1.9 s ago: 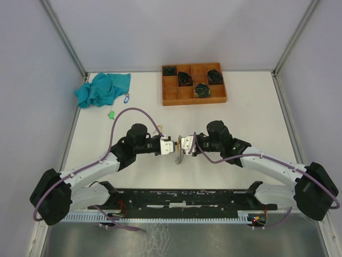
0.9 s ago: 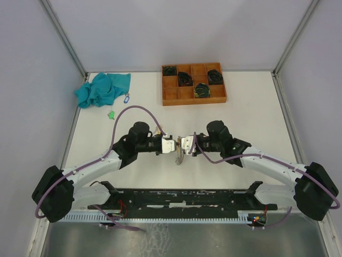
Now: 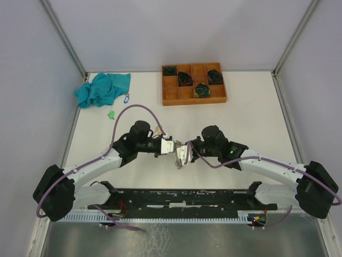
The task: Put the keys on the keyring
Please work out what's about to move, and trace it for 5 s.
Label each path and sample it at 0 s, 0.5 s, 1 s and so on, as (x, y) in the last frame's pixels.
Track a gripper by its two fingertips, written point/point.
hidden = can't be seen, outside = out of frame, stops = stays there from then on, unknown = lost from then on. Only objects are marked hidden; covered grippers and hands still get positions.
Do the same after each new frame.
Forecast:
large metal keyring: (179, 155) (179, 156) (180, 155) (178, 154) (179, 149) (187, 151) (187, 151) (188, 151) (186, 151) stops
key with yellow tag: (175, 145) (175, 146) (176, 147) (177, 148) (176, 143) (174, 143) (173, 149) (172, 152) stops
robot's left gripper: (178, 149)/(178, 149) (178, 151)/(178, 151) (179, 150)/(179, 150) (179, 149)/(179, 149) (178, 144)/(178, 144) (173, 135)/(173, 135) (171, 145)/(171, 145) (173, 140)/(175, 143) (184, 141)/(185, 145) stops
robot's right gripper: (180, 147)/(180, 147) (179, 148)/(179, 148) (180, 148)/(180, 148) (176, 147)/(176, 147) (181, 141)/(181, 141) (189, 141)/(189, 141) (192, 140)/(192, 140) (194, 140)/(194, 140) (189, 142)/(189, 142) (185, 141)/(185, 141) (185, 143)/(185, 143)

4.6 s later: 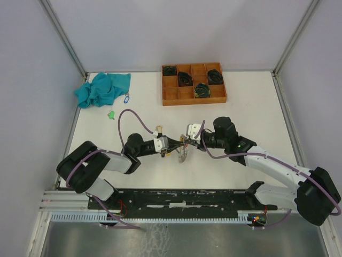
robot's left gripper: (184, 143)/(184, 144) (183, 145)/(183, 145) (181, 143)/(181, 143) (179, 140)/(179, 140) (179, 138)/(179, 138) (179, 137)/(179, 137) (179, 137)/(179, 137) (179, 137)/(179, 137) (180, 139)/(180, 139) stops
robot's right gripper: (185, 141)/(185, 141) (185, 144)/(185, 142) (188, 141)/(189, 134) (185, 141)/(187, 136) (182, 140)/(183, 136) (182, 136)/(183, 133) (184, 137)/(186, 133) (184, 139)/(185, 135) (182, 136)/(183, 135) (182, 142)/(182, 142) (183, 145)/(183, 145)

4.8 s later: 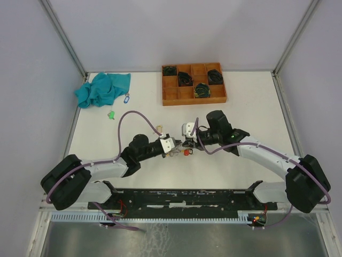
large metal keyring: (179, 148) (181, 156) (183, 157) (183, 156) (182, 156) (181, 154) (181, 146) (181, 145) (182, 144) stops
robot's left gripper: (181, 140)/(181, 141) (178, 139)/(180, 142) (179, 142)/(180, 145) (180, 146)/(181, 149) (181, 147)/(182, 149) (182, 143)/(182, 143) (180, 137)/(180, 137) (180, 135)/(180, 135) (181, 135)/(181, 135) (181, 133)/(181, 133) (177, 129)/(178, 130)
robot's right gripper: (182, 145)/(182, 145) (184, 147)/(184, 147) (185, 146)/(185, 146) (185, 146)/(185, 146) (184, 148)/(184, 148) (184, 144)/(184, 143) (189, 139)/(190, 135) (181, 136)/(183, 132) (182, 132)/(183, 130) (182, 129)/(182, 129) (186, 132)/(186, 132)

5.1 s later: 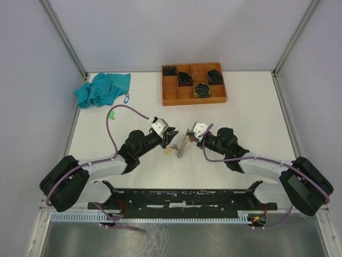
large metal keyring: (185, 144) (184, 146) (183, 147) (183, 146) (184, 144) (185, 141) (188, 138) (185, 146) (183, 150) (183, 152) (183, 154)
robot's left gripper: (176, 128)/(178, 131) (180, 134)/(182, 139) (181, 137)/(182, 138) (182, 135)/(182, 135) (179, 134)/(179, 134) (172, 128)/(175, 130) (177, 133)/(179, 136) (182, 139)/(183, 142) (182, 142)/(183, 144) (183, 143)/(183, 143) (181, 145)/(181, 145)
robot's right gripper: (186, 133)/(186, 133) (185, 135)/(185, 135) (184, 136)/(184, 136) (183, 135)/(183, 135) (184, 134)/(184, 134) (190, 131)/(190, 131) (189, 131)/(189, 131) (185, 139)/(185, 139) (185, 140)/(185, 140) (185, 142)/(185, 142) (189, 147)/(189, 141)

